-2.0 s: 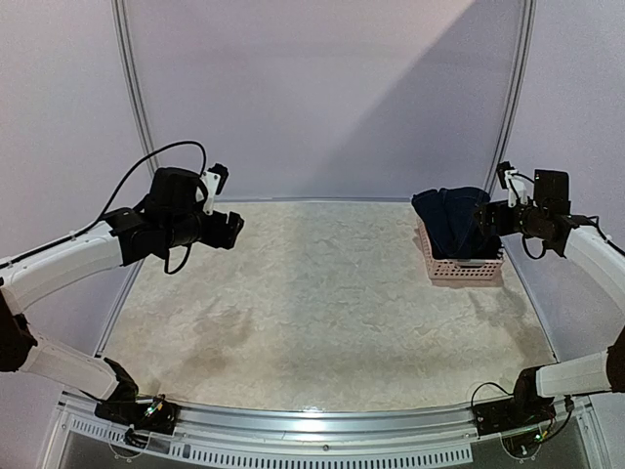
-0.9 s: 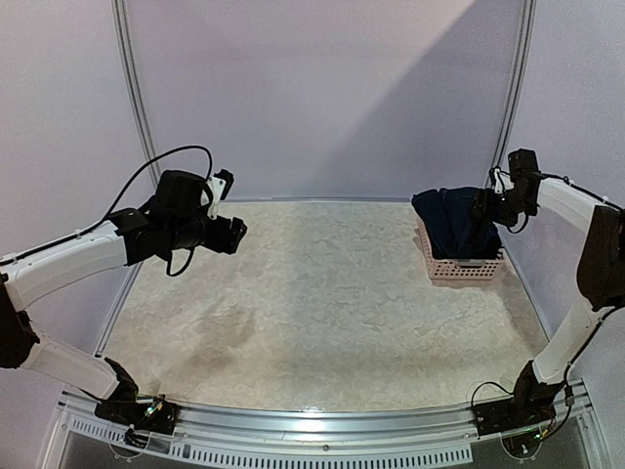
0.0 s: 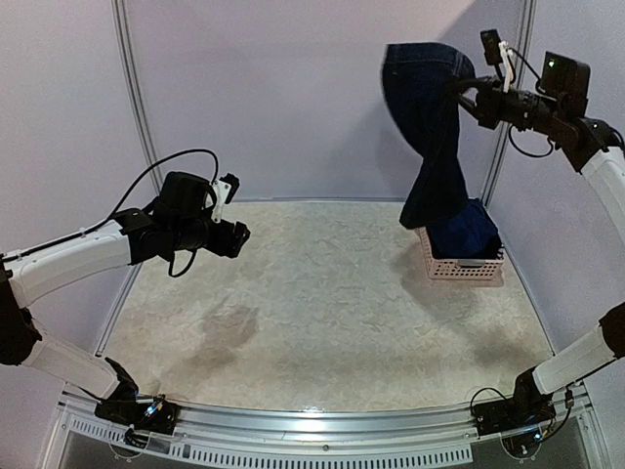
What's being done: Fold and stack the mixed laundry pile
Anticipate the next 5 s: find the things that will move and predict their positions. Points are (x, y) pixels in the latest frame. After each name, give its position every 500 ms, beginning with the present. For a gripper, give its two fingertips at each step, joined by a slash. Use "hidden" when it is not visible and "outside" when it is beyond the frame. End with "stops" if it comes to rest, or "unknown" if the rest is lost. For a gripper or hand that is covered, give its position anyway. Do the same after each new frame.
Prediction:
dark denim skirt: (430, 129) (387, 243) (376, 314) (375, 323) (375, 323) (375, 323) (375, 323) (374, 323) (372, 320) (369, 315) (352, 305)
robot's left gripper: (220, 223)/(249, 235) (212, 209)/(242, 219) (226, 242)/(254, 251) (266, 273)/(291, 291) (283, 253)/(308, 275) (285, 259)/(300, 276) (298, 266)/(300, 286) (305, 281)/(304, 284) (306, 274)/(306, 277) (304, 270)/(305, 273) (280, 239)/(280, 241)
robot's right gripper: (445, 89)/(446, 88) (408, 92)/(411, 92) (399, 223)/(416, 222) (425, 225)/(443, 227) (439, 222)/(458, 223) (434, 308)/(437, 285) (427, 365)/(421, 340) (421, 382)/(414, 359) (409, 408)/(401, 389) (404, 380)/(403, 375) (423, 301)/(423, 298)

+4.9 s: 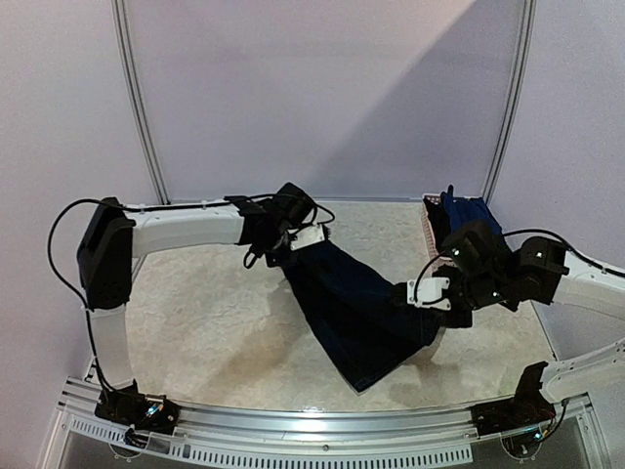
dark denim skirt: (357, 311) (321, 264) (324, 253) (320, 245) (303, 232) (293, 205) (315, 220) (342, 245) (349, 272) (333, 265) (328, 268)
robot's left gripper: (282, 244)/(283, 246) (230, 183)/(232, 186) (207, 168)/(209, 172) (244, 156)/(247, 161) (196, 126)/(199, 130) (194, 61)/(197, 64) (205, 147)/(208, 149) (219, 165)/(222, 168) (229, 174)/(232, 177) (245, 192)/(254, 198) (228, 208)/(246, 222)
robot's right gripper: (422, 307)/(422, 304) (421, 194)/(422, 191) (425, 163)/(426, 160) (450, 146)/(450, 142) (427, 169)/(427, 166) (420, 170)/(420, 167) (432, 152)/(434, 150) (453, 138)/(453, 135) (457, 121)/(457, 118) (416, 167)/(421, 163) (410, 207)/(422, 199)

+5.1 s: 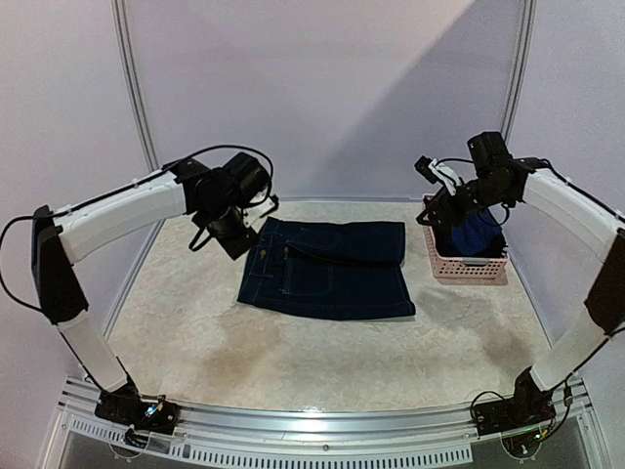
dark denim skirt: (328, 271) (328, 271) (329, 271) (334, 276) (349, 288) (349, 290) (344, 291) (328, 290) (330, 306) (324, 300) (322, 281)
robot's left gripper: (232, 234)/(246, 251) (239, 275)/(246, 290) (238, 277)/(247, 294) (241, 291)/(247, 309) (257, 315)/(259, 333) (262, 320)/(262, 323) (254, 319)/(254, 321) (225, 294)/(226, 296) (223, 281)/(224, 284) (221, 262)/(222, 264) (246, 236)/(247, 238)
robot's right gripper: (417, 221)/(426, 209) (407, 308)/(407, 291) (404, 319)/(403, 302) (414, 314)/(414, 314) (432, 338)/(432, 337) (432, 345)/(431, 336) (429, 343)/(429, 341) (431, 269)/(431, 268) (441, 280)/(441, 279) (417, 249)/(418, 248) (404, 231)/(404, 230)

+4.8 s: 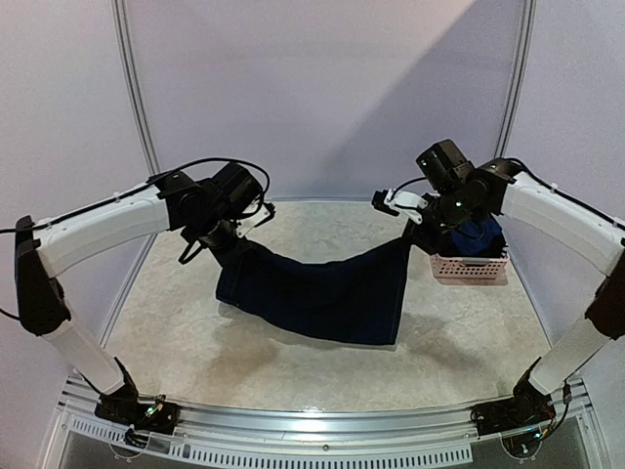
dark denim skirt: (320, 293) (324, 263) (332, 277) (340, 292) (332, 300) (326, 295) (317, 287) (309, 278) stops
robot's left gripper: (233, 247)/(235, 249) (248, 217)/(250, 219) (245, 224)/(246, 226) (245, 290)/(246, 292) (241, 296)/(242, 298) (235, 288)/(237, 289) (232, 281)/(233, 282) (230, 258)/(232, 258) (210, 230)/(227, 238) (204, 254)/(223, 261) (214, 285)/(231, 288)
robot's right gripper: (404, 240)/(405, 239) (403, 209)/(404, 208) (432, 191)/(432, 190) (446, 252)/(447, 251) (405, 250)/(406, 249) (381, 232)/(382, 231) (377, 239)/(378, 239) (379, 242)/(379, 241) (382, 231)/(392, 223) (383, 242)/(394, 233) (373, 290)/(384, 277)

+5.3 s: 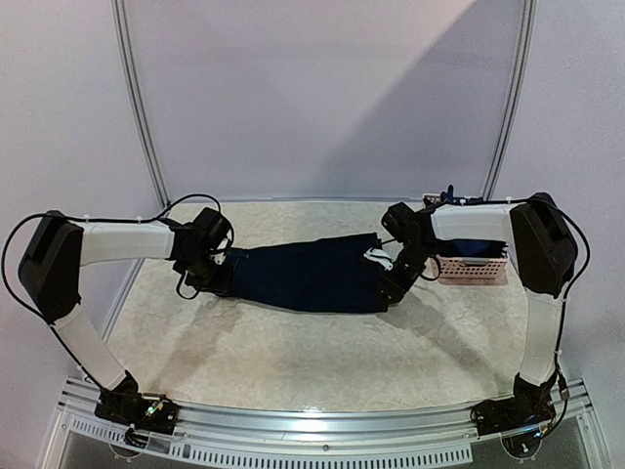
dark denim skirt: (307, 275) (319, 282) (327, 287) (331, 294) (331, 312) (329, 323) (329, 323) (329, 323) (328, 319) (321, 307) (314, 300)
robot's left gripper: (218, 289)/(227, 290) (222, 301)/(222, 301) (212, 298)/(232, 301) (242, 300)/(244, 301) (216, 338)/(230, 342) (197, 300)/(219, 306) (225, 303)/(244, 304) (233, 310)/(247, 310) (241, 305)/(242, 305) (220, 288)/(221, 287) (213, 287)/(231, 290)
robot's right gripper: (381, 304)/(391, 292) (393, 305)/(395, 302) (411, 317)/(412, 313) (410, 319)/(412, 316) (428, 332)/(429, 320) (407, 274)/(413, 258) (400, 281)/(409, 269) (395, 281)/(400, 276) (397, 275)/(397, 275) (392, 233)/(392, 233) (382, 254)/(391, 248)

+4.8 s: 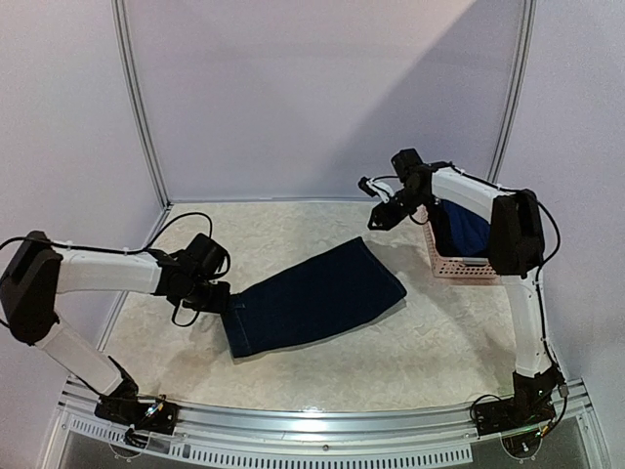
dark denim skirt: (314, 300) (314, 300) (314, 300) (317, 299) (322, 294) (316, 288) (316, 288) (316, 288) (324, 291) (336, 300) (344, 306)
robot's left gripper: (215, 302)/(227, 303) (217, 276)/(236, 280) (247, 312)/(261, 325) (245, 329)/(259, 342) (257, 332)/(272, 345) (256, 318)/(271, 334) (259, 309)/(271, 325) (234, 290)/(256, 299) (242, 313)/(264, 313) (287, 353)/(309, 356) (278, 337)/(300, 350)
robot's right gripper: (371, 226)/(377, 222) (397, 237)/(406, 230) (400, 262)/(406, 256) (387, 285)/(391, 281) (386, 278)/(389, 275) (365, 242)/(372, 234) (402, 242)/(410, 230) (411, 263)/(419, 248) (409, 267)/(415, 252) (407, 276)/(412, 261) (407, 283)/(411, 267)

